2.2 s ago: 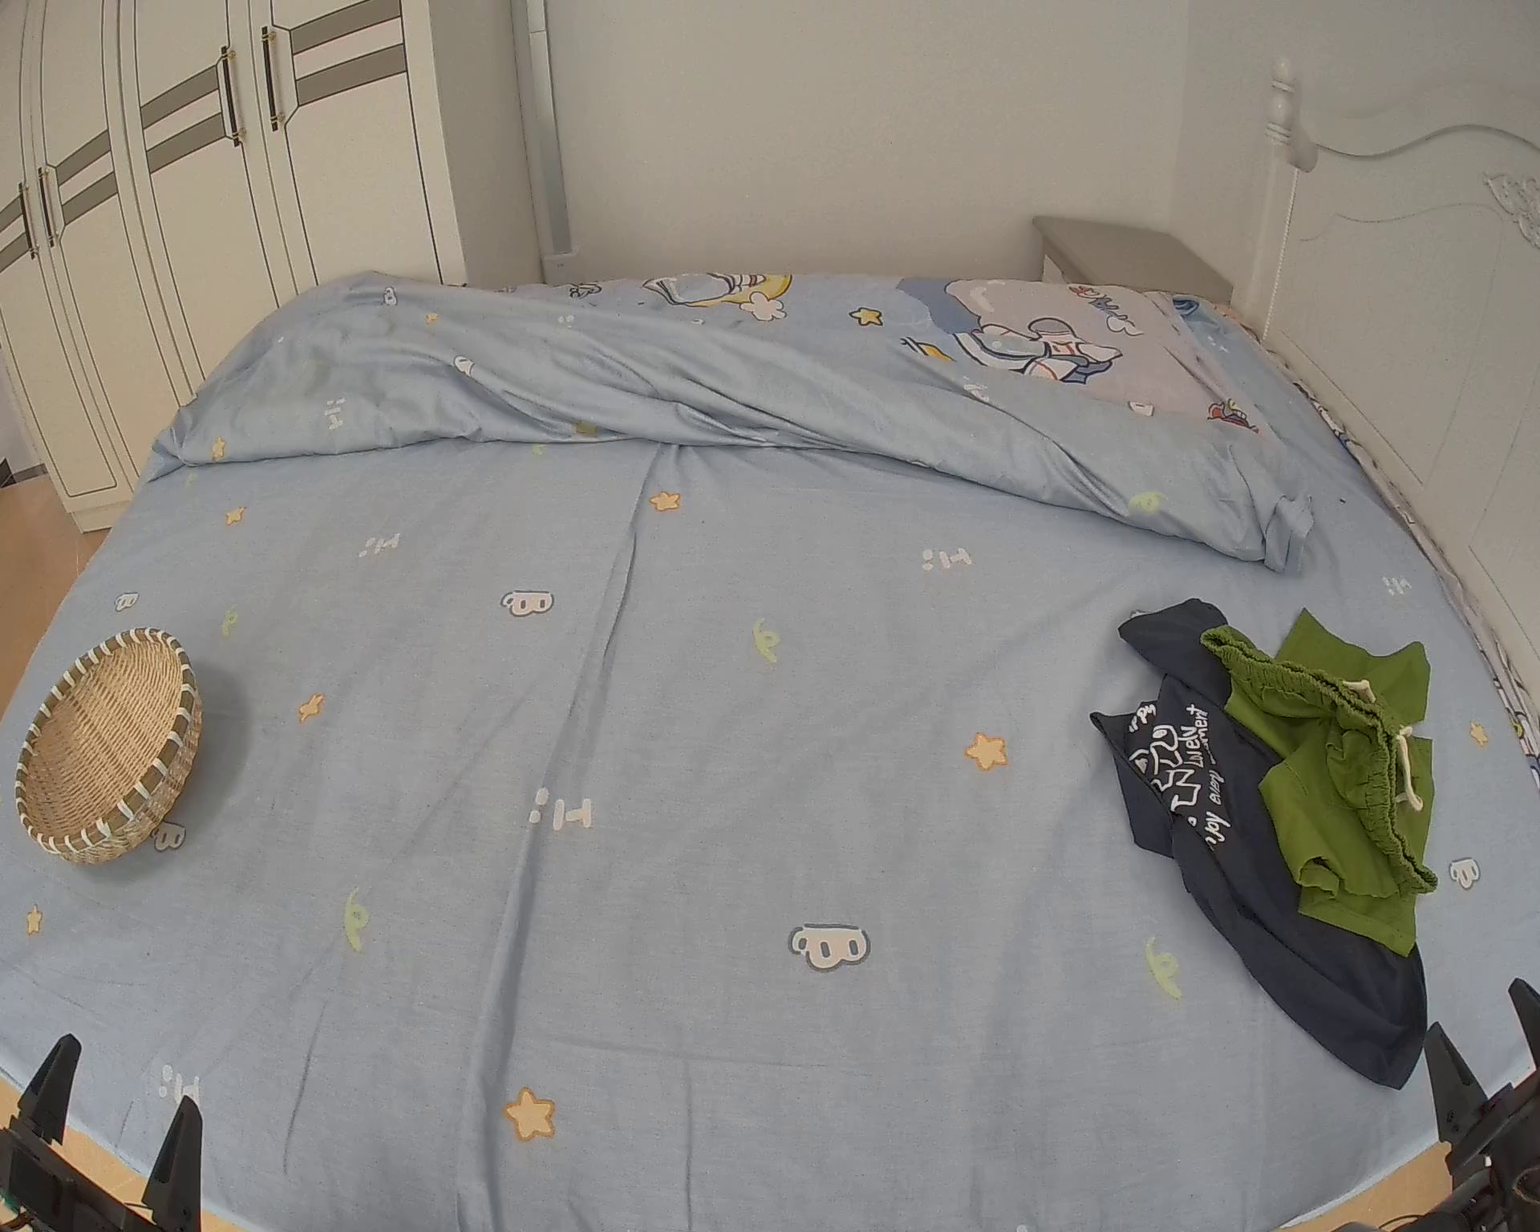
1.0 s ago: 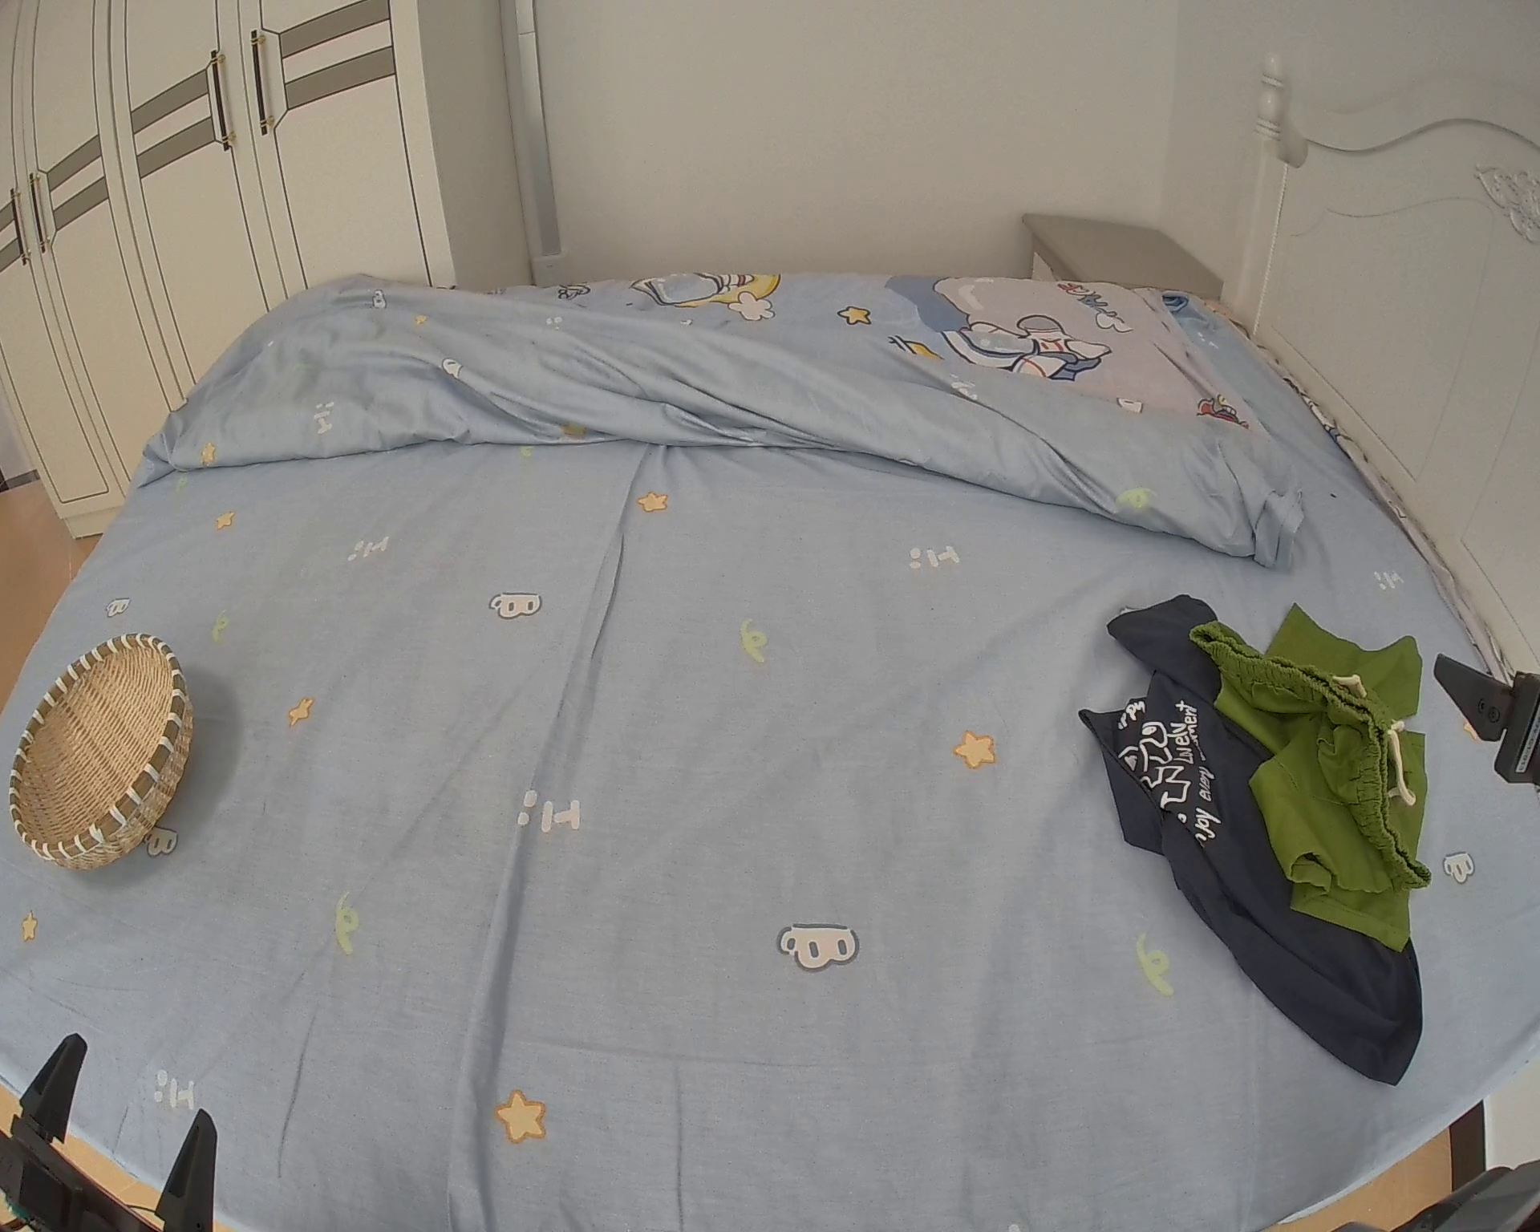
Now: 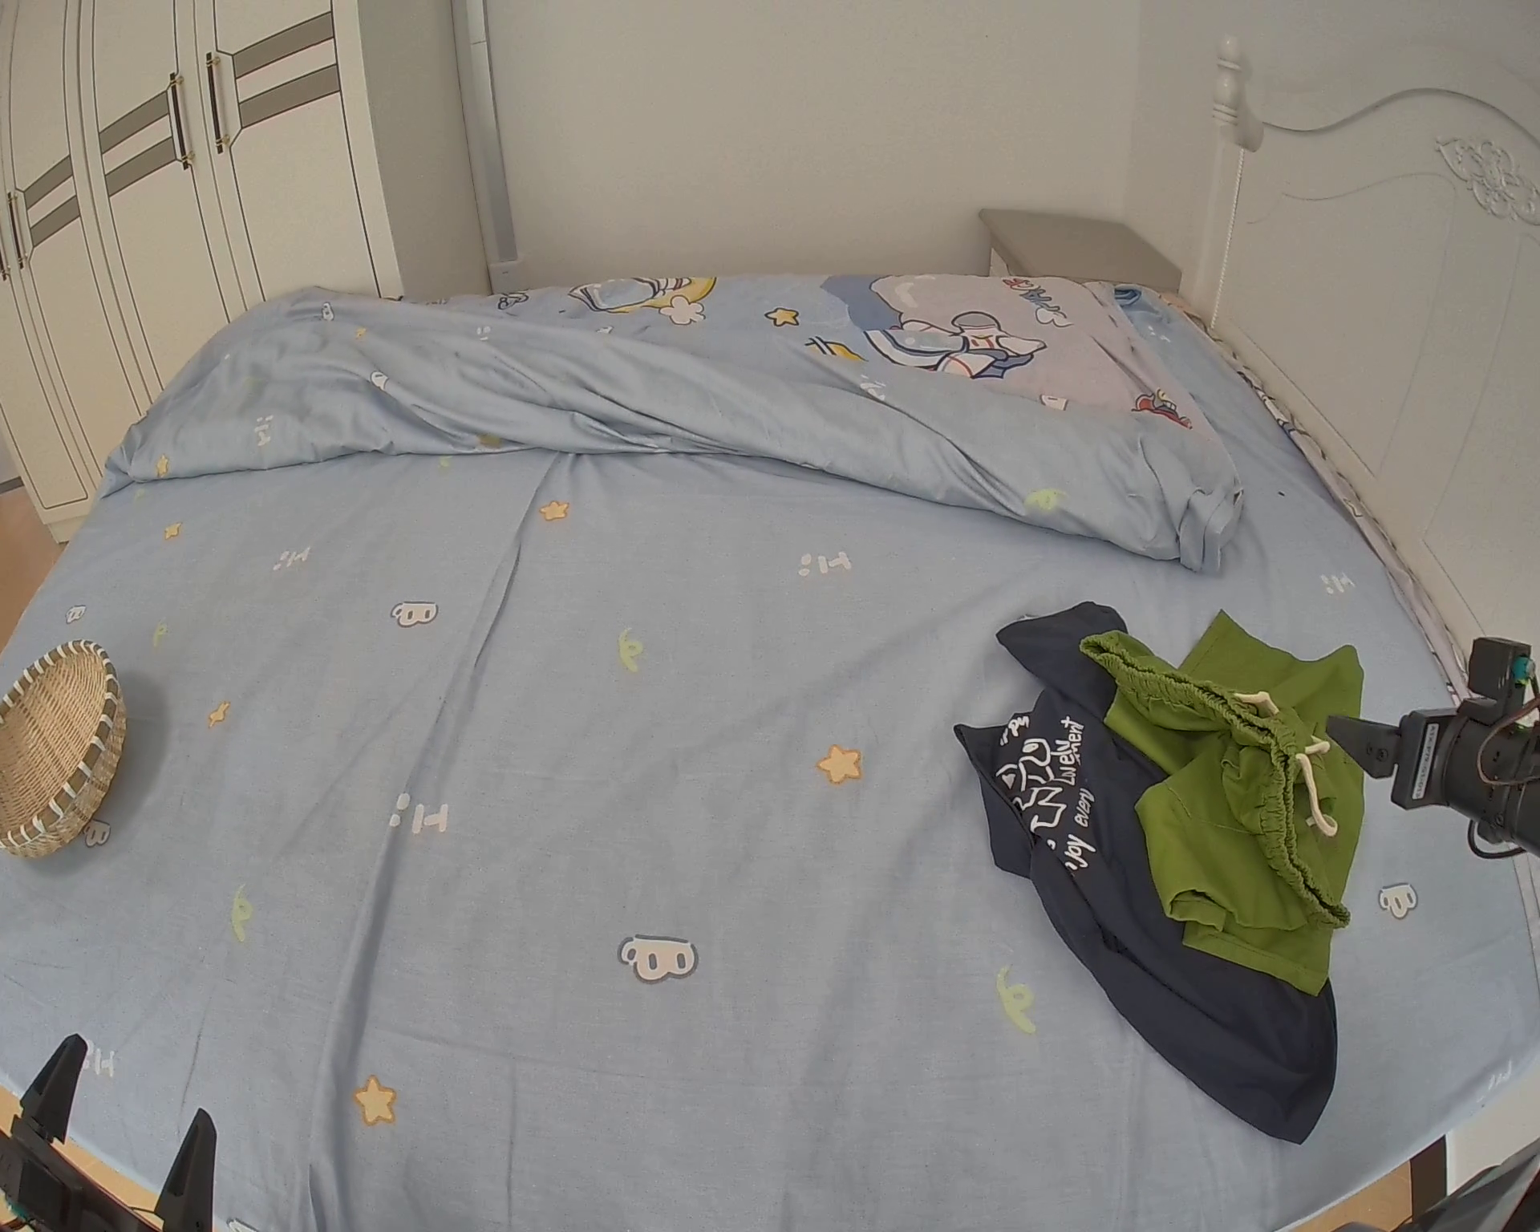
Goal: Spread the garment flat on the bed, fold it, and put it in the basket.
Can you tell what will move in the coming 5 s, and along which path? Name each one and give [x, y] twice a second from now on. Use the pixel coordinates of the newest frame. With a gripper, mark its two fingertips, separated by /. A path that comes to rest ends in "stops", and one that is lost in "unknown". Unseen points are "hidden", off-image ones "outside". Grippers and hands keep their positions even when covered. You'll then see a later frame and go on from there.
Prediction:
green drawstring pants: [1242, 789] [1242, 792] [1242, 792] [1244, 792] [1242, 794] [1251, 793] [1261, 793] [1268, 798] [1275, 803] [1158, 817] [971, 852]
right gripper: [1328, 717]/[1328, 732] [1260, 725]/[1266, 743] [1209, 763]/[1223, 784] [1226, 767]/[1231, 778] [1232, 743]/[1236, 750] [1238, 726]/[1242, 733] [1237, 715]/[1242, 722] [1224, 717]/[1229, 725] [1211, 719]/[1216, 726] [1042, 683]/[1047, 691] [765, 721]/[770, 728]

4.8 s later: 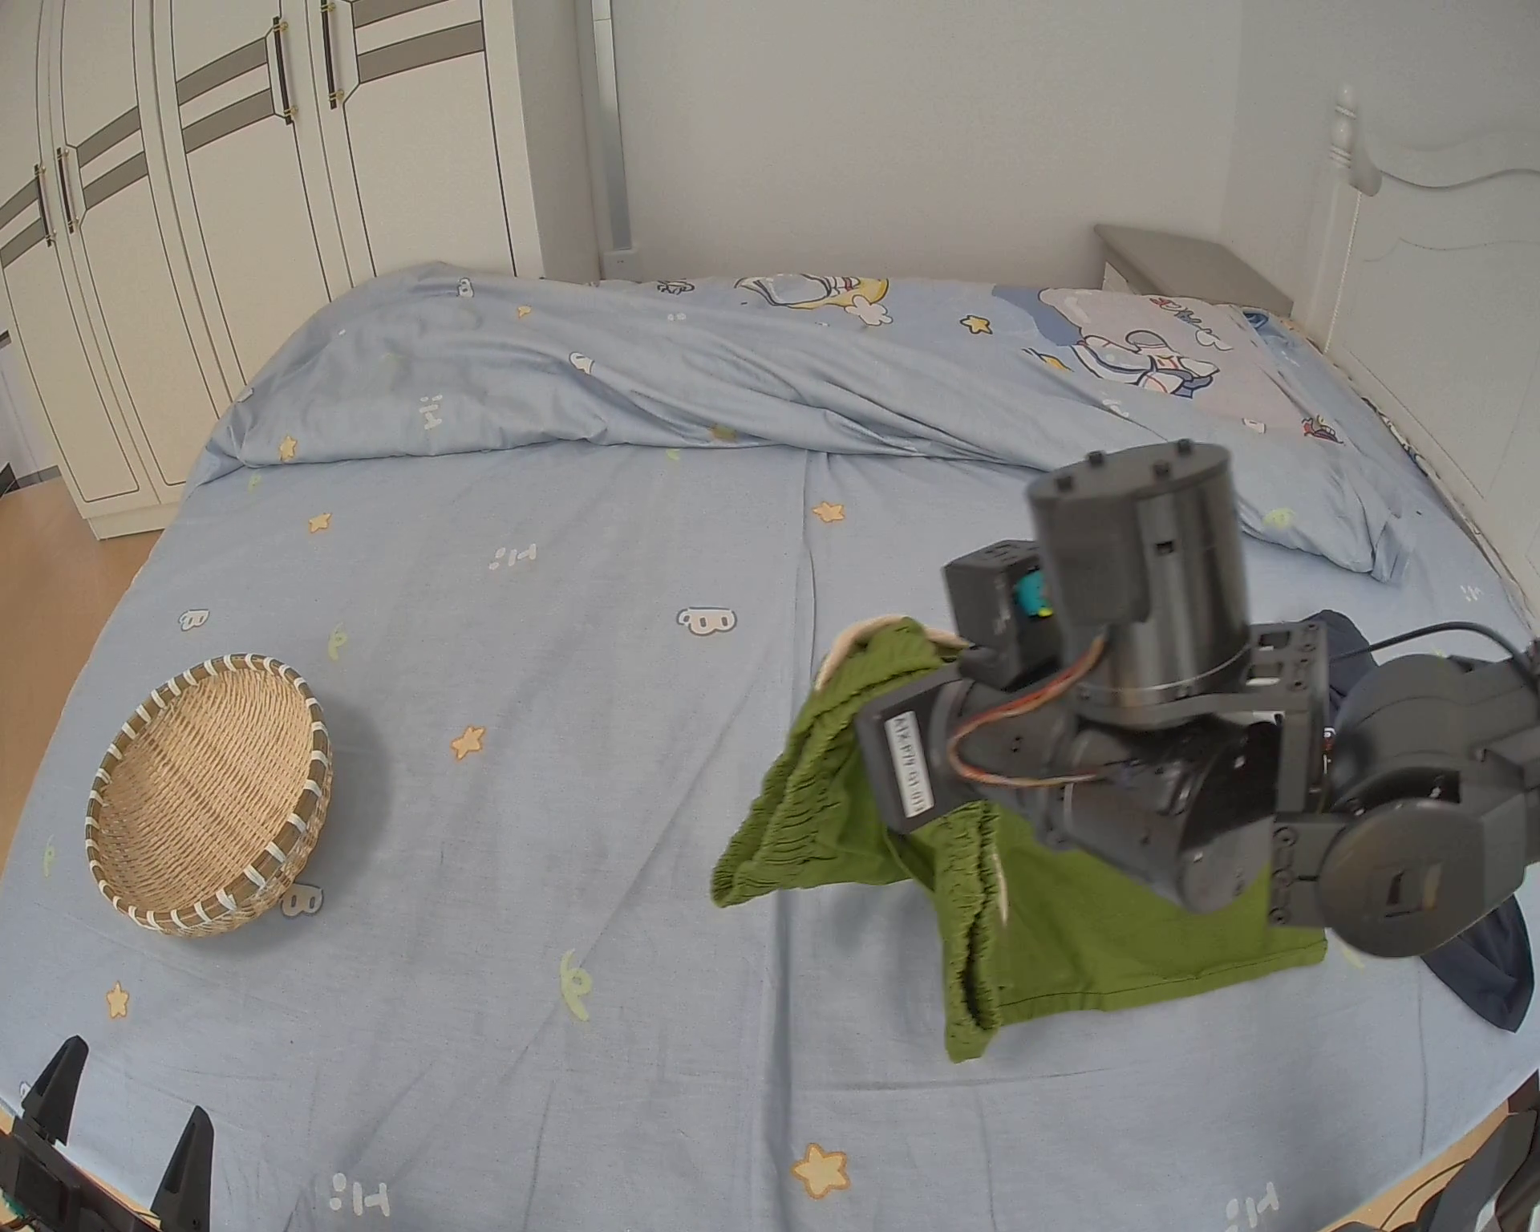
green drawstring pants: [1030, 847] [854, 861] [765, 866] [734, 886] [753, 888] [768, 890] stops
left gripper: [77, 1037]/[200, 1107] [77, 1037]/[200, 1107] [77, 1037]/[200, 1107] [77, 1037]/[200, 1107] [64, 1028]/[177, 1095] [31, 996]/[123, 1061] [202, 936]/[258, 959] [389, 918]/[411, 910] [407, 935]/[431, 926] [425, 952]/[452, 941] [440, 972]/[470, 958]
right gripper: [852, 710]/[857, 717] [592, 744]/[597, 751] [452, 760]/[457, 768] [414, 818]/[423, 837] [644, 762]/[652, 777] [883, 717]/[890, 729] [1083, 797]/[1088, 805] [1151, 899]/[1159, 902] [1153, 932]/[1180, 923] [1156, 965]/[1200, 945] [1157, 984]/[1213, 958]

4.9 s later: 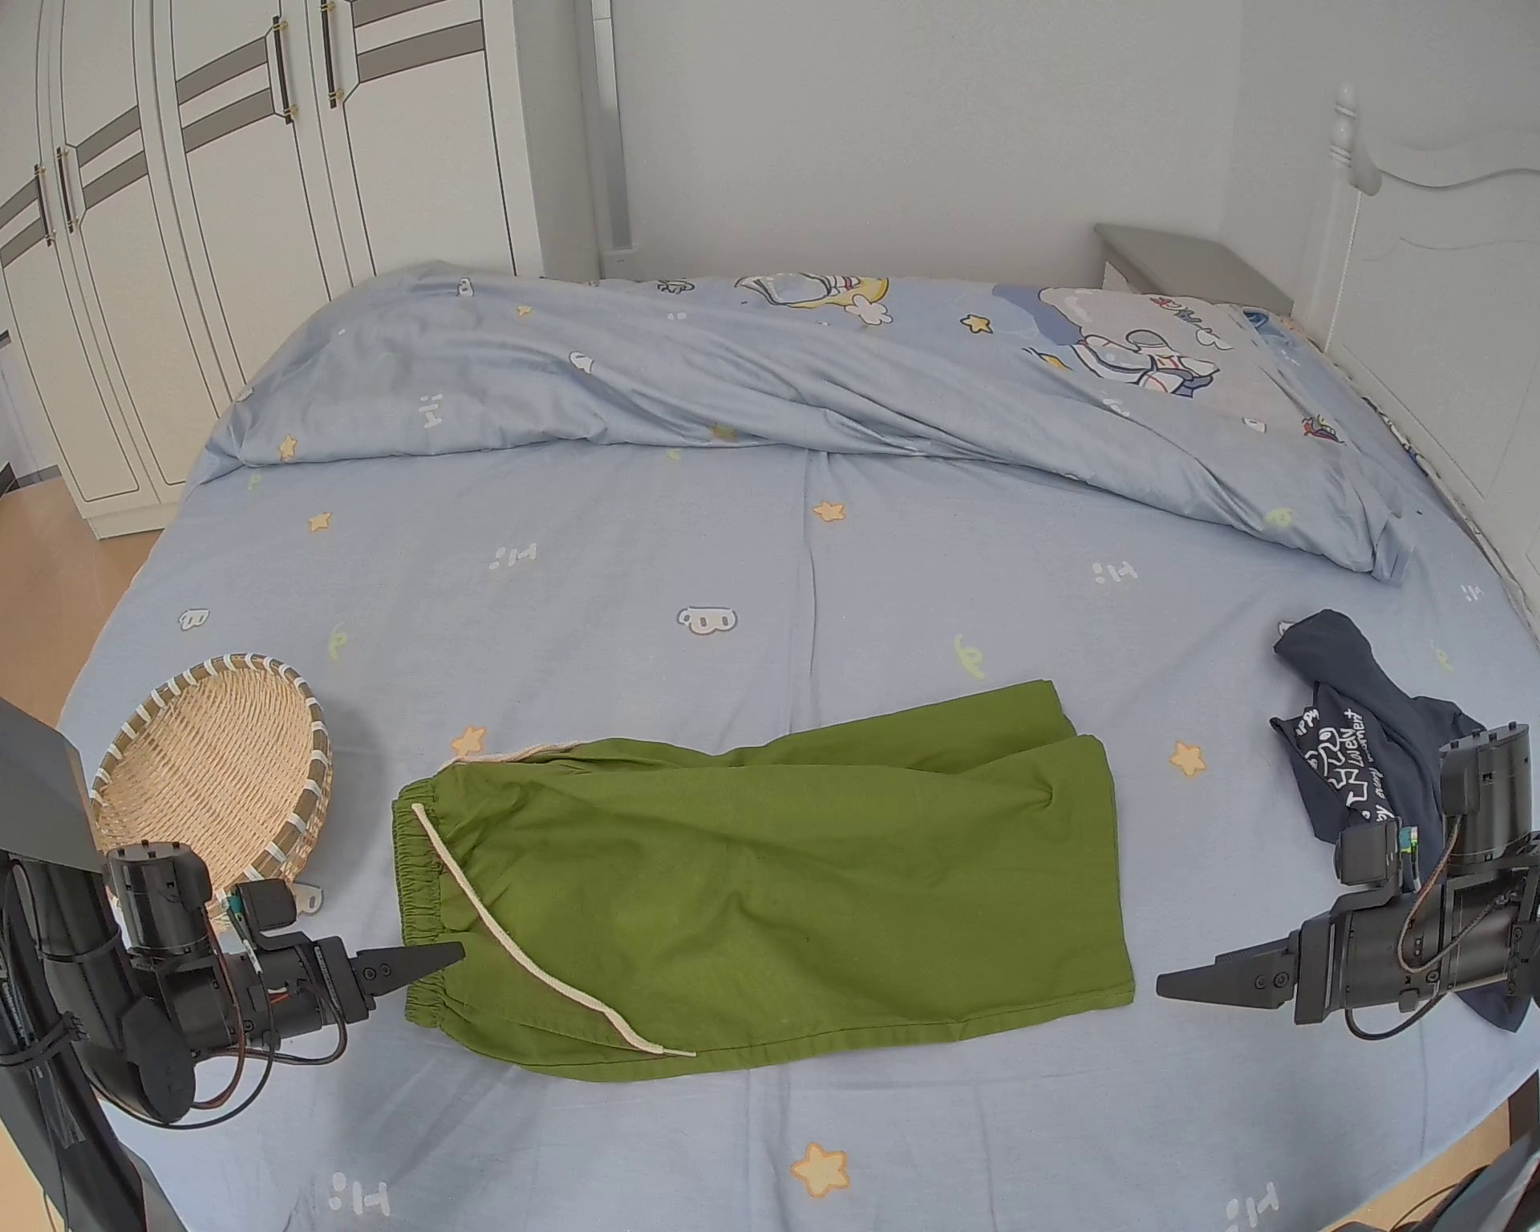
left gripper: [436, 965]/[464, 950] [455, 994]/[486, 982] [457, 994]/[488, 982] [443, 987]/[464, 972] [445, 984]/[450, 977] [439, 974]/[444, 967] [432, 963]/[437, 958] [426, 953]/[431, 948] [426, 953]/[431, 948] [424, 956]/[429, 951] [417, 975]/[422, 970]
right gripper: [1157, 984]/[1213, 958] [1157, 983]/[1213, 956] [1157, 979]/[1213, 948] [1160, 982]/[1213, 948] [1160, 991]/[1213, 958] [1130, 987]/[1184, 956] [1100, 982]/[1155, 954] [1071, 977]/[1126, 953] [1053, 977]/[1099, 964] [1076, 984]/[1082, 986] [1111, 1012]/[1116, 1015]

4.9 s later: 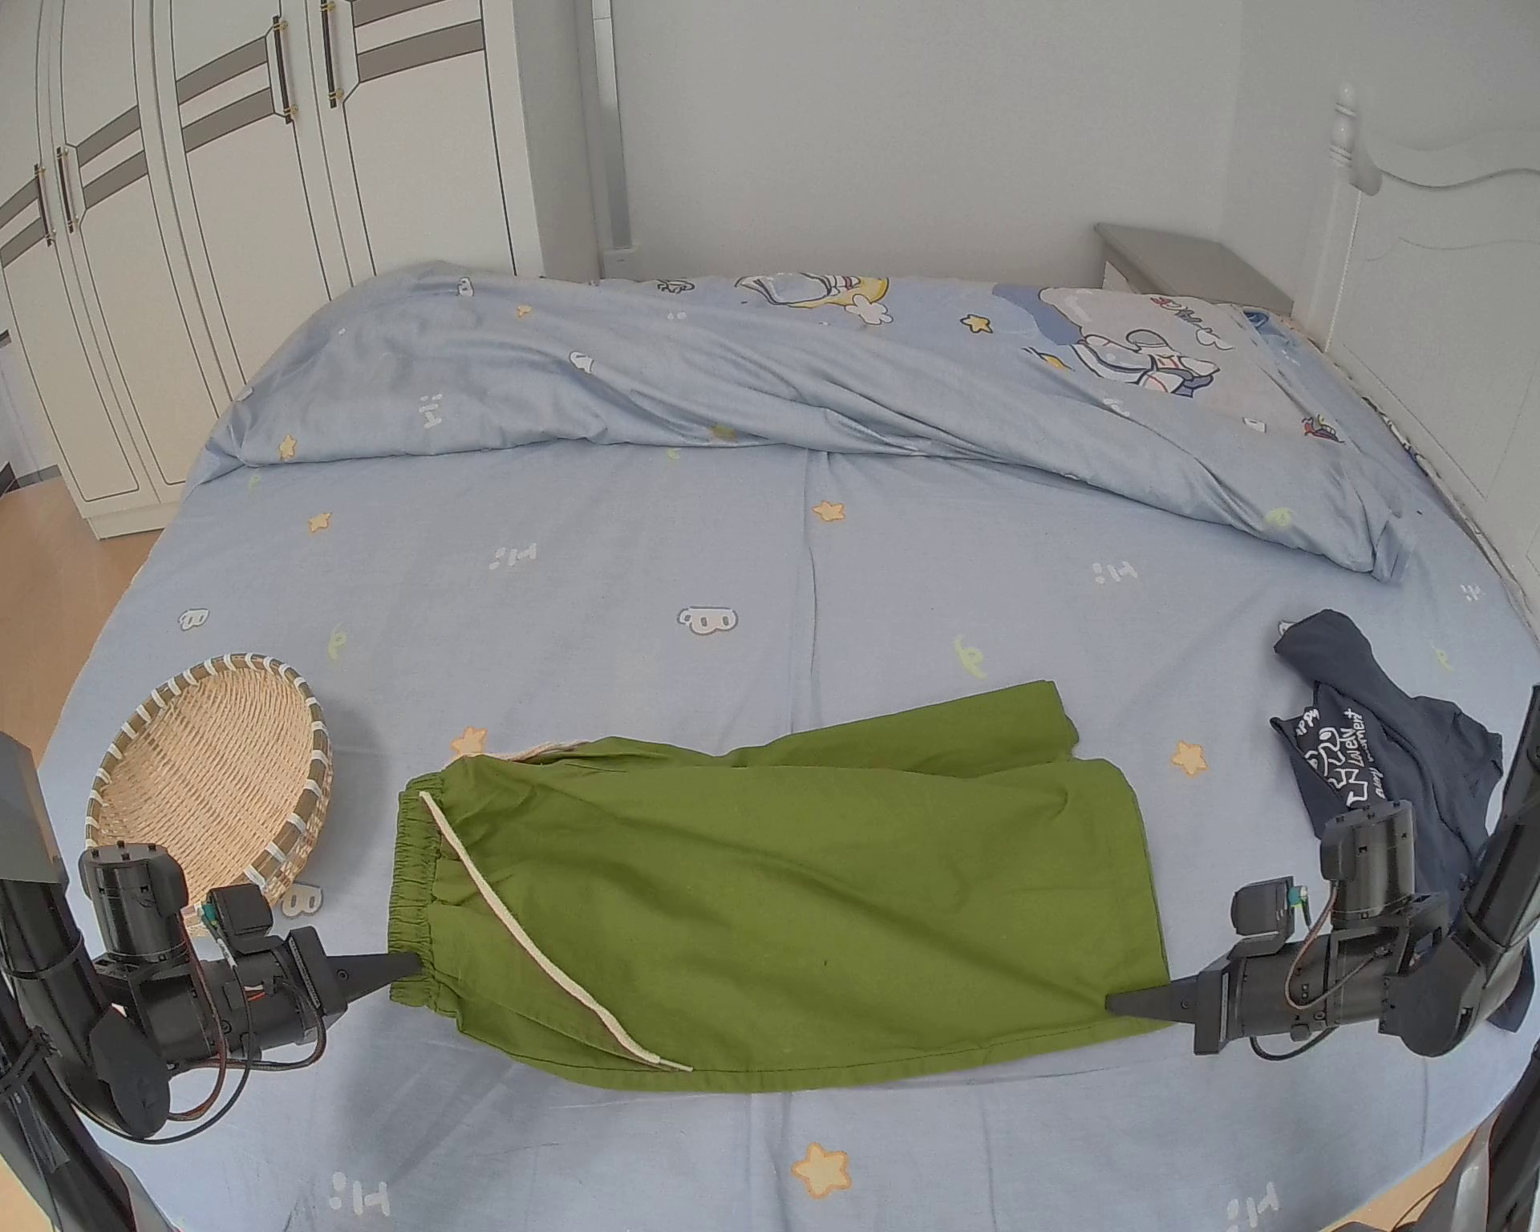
green drawstring pants: [780, 898] [788, 931] [797, 965] [804, 994] stops
left gripper: [416, 967]/[421, 962] [419, 1003]/[424, 999] [421, 1040]/[426, 1036] [423, 1073]/[428, 1071] [417, 1084]/[422, 1081] [407, 1085]/[416, 1080] [387, 1049]/[412, 1032] [367, 1013]/[408, 984] [380, 935]/[428, 894] [418, 893]/[464, 850] [442, 878]/[486, 837]
right gripper: [1104, 1001]/[1109, 1003] [1136, 1058]/[1141, 1060] [1168, 1114]/[1173, 1117] [1193, 1169]/[1198, 1169] [1199, 1171]/[1204, 1171] [1204, 1169]/[1213, 1164] [1211, 1153]/[1240, 1124] [1217, 1137]/[1267, 1084] [1260, 1020]/[1305, 951] [1297, 940]/[1332, 865] [1306, 940]/[1339, 861]

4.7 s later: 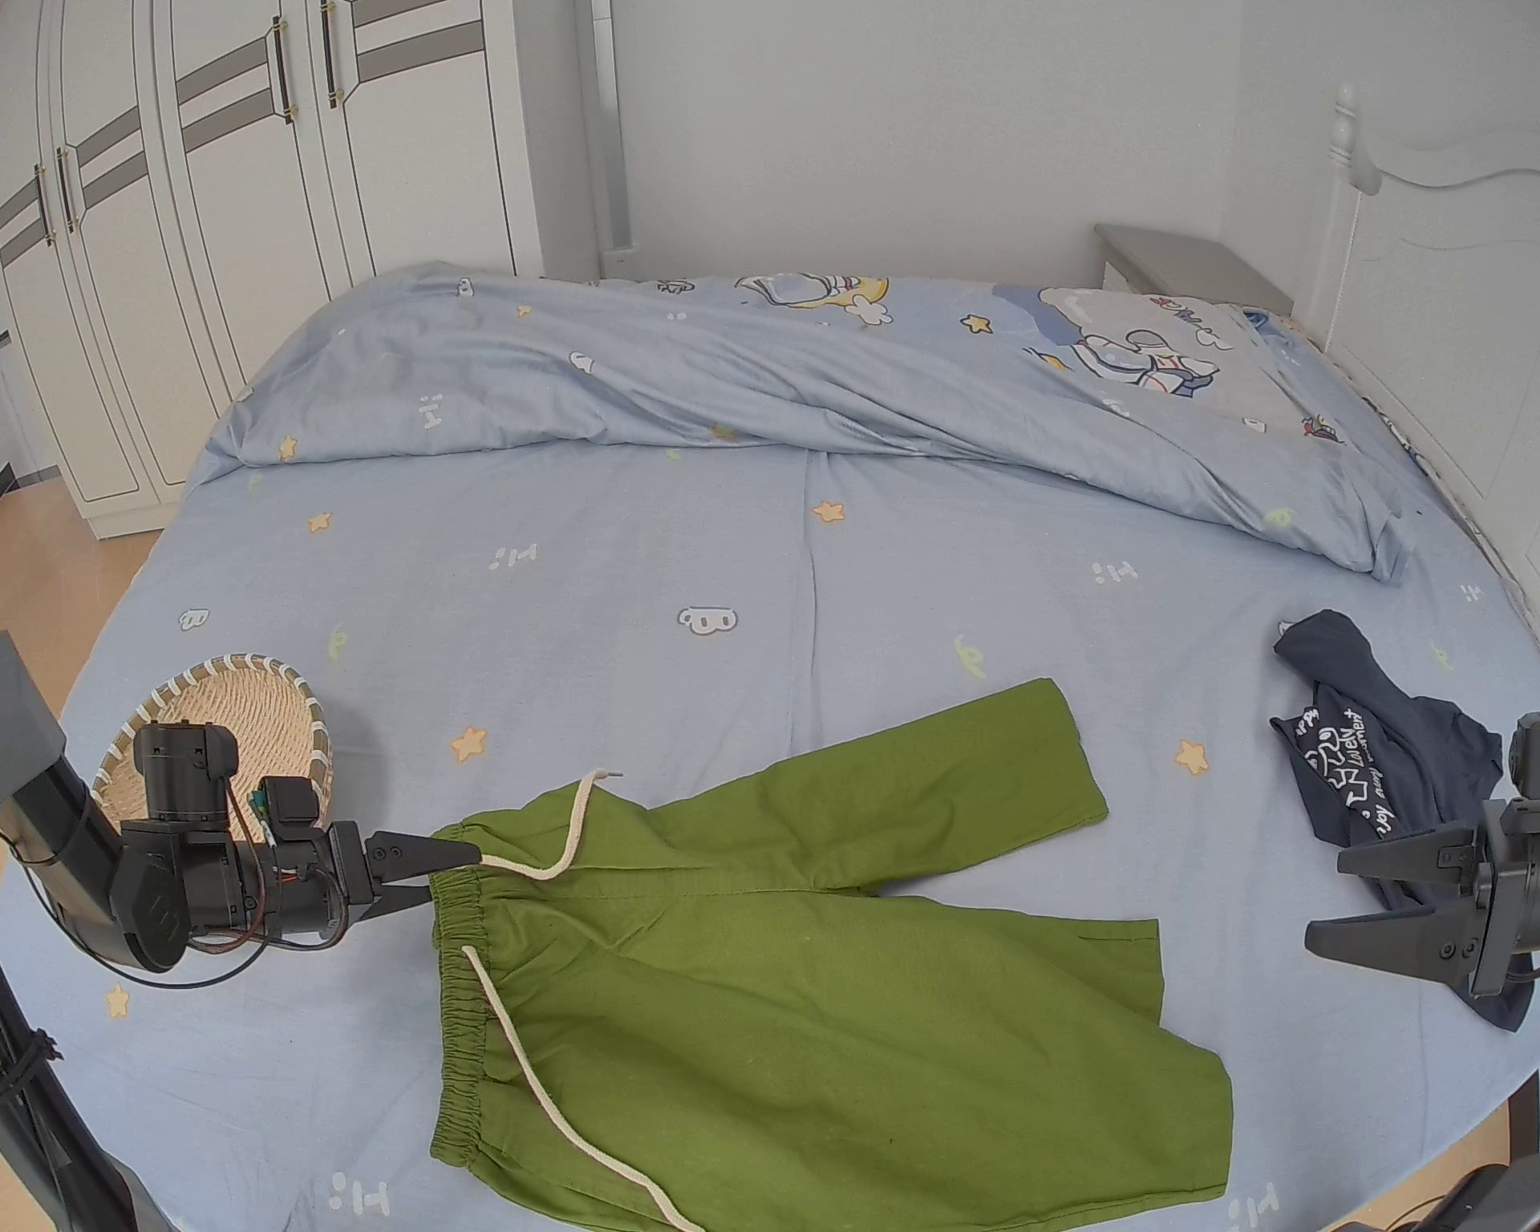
green drawstring pants: [811, 1003] [811, 1003] [811, 1003] [811, 1003] [813, 1003] [832, 1007] [854, 1010] stops
left gripper: [436, 893]/[481, 852] [448, 865]/[490, 824] [461, 841]/[498, 802] [482, 860]/[502, 845] [516, 879]/[525, 873] [591, 988]/[598, 985] [662, 1122]/[674, 1120] [670, 1195]/[693, 1191] [609, 1182]/[642, 1175] [476, 1015]/[505, 1008] [470, 977]/[501, 966]
right gripper: [1304, 936]/[1338, 859] [1307, 944]/[1339, 863] [1309, 951]/[1340, 867] [1303, 961]/[1335, 877] [1300, 971]/[1330, 885] [1299, 979]/[1328, 892] stops

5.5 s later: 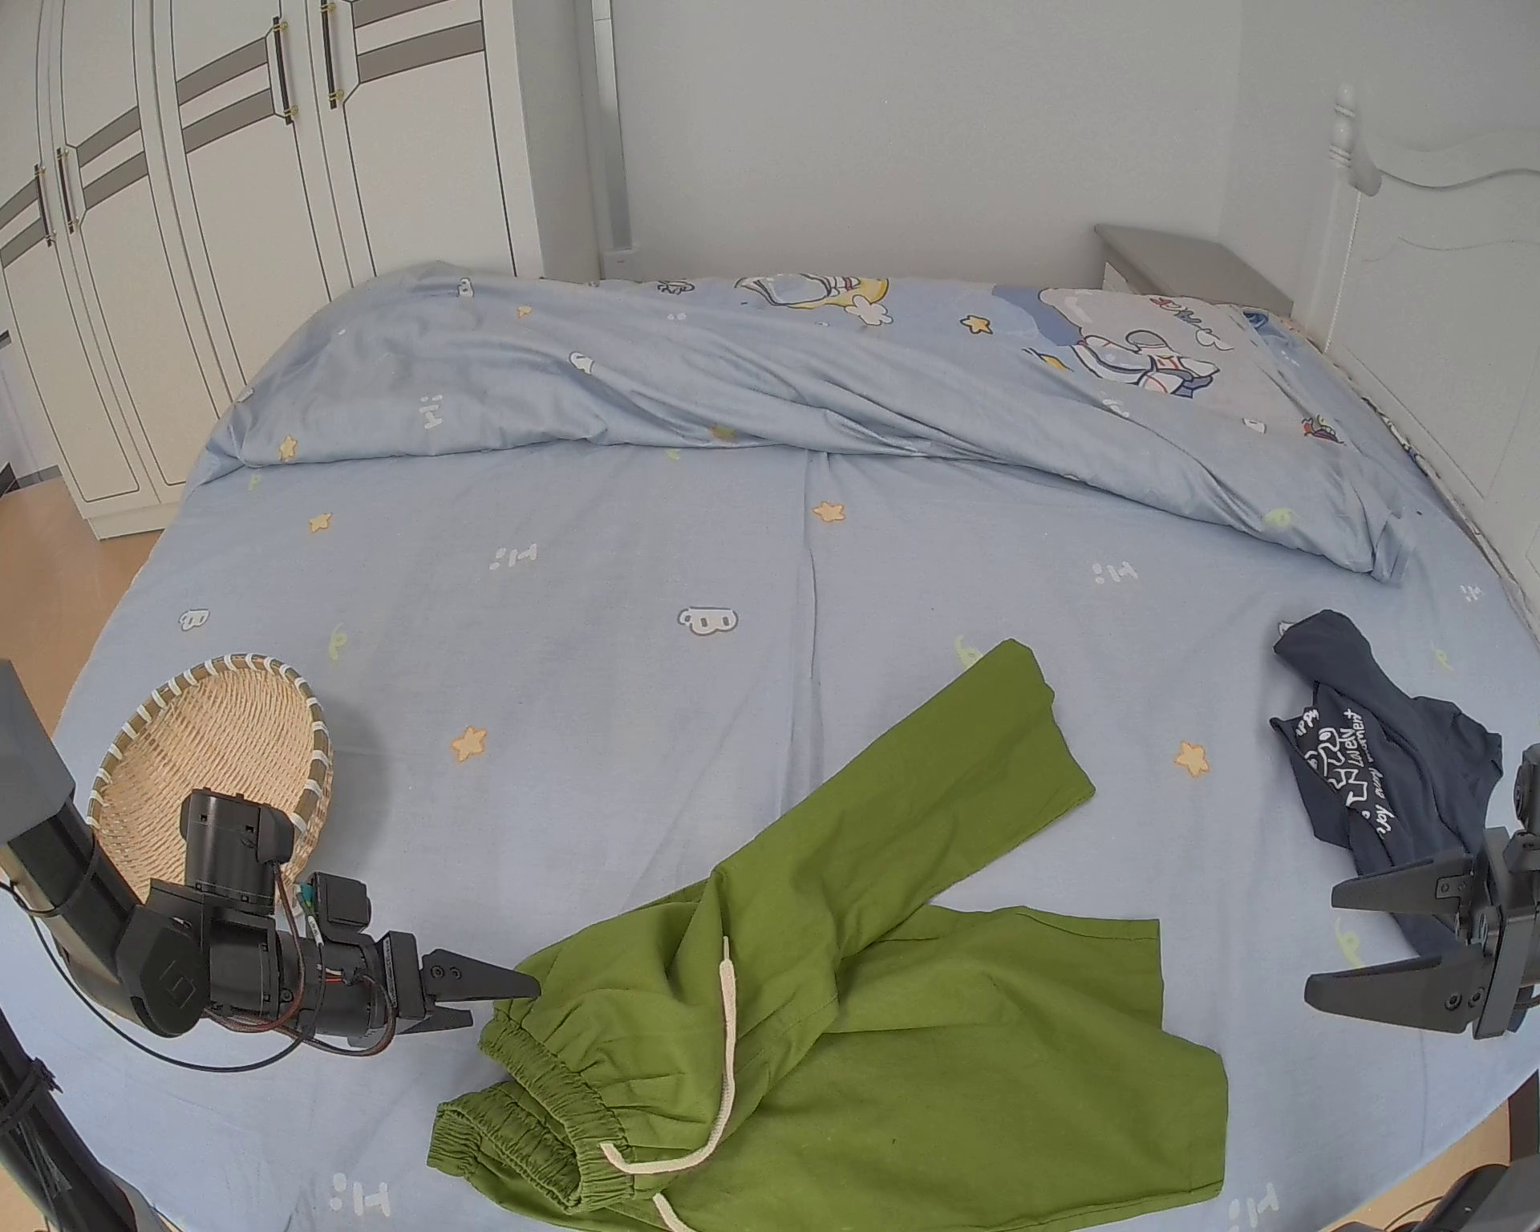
green drawstring pants: [859, 1008] [859, 1008] [861, 1008] [860, 1007] [856, 1005] [837, 994] [808, 976] stops
left gripper: [474, 1018]/[541, 987] [503, 1032]/[568, 1001] [522, 1037]/[587, 1003] [529, 1019]/[580, 988] [529, 968]/[549, 956] [523, 844]/[530, 839] [525, 725]/[532, 720] [526, 720]/[533, 715] [529, 732]/[537, 727] stops
right gripper: [1304, 989]/[1331, 895] [1304, 989]/[1333, 895] [1308, 989]/[1335, 893] [1311, 987]/[1337, 890] [1316, 981]/[1341, 883] [1314, 946]/[1338, 856] [1251, 806]/[1277, 763] [1133, 716]/[1136, 723] [1076, 748]/[1084, 755] [1039, 780]/[1055, 783] [1035, 792]/[1039, 796]

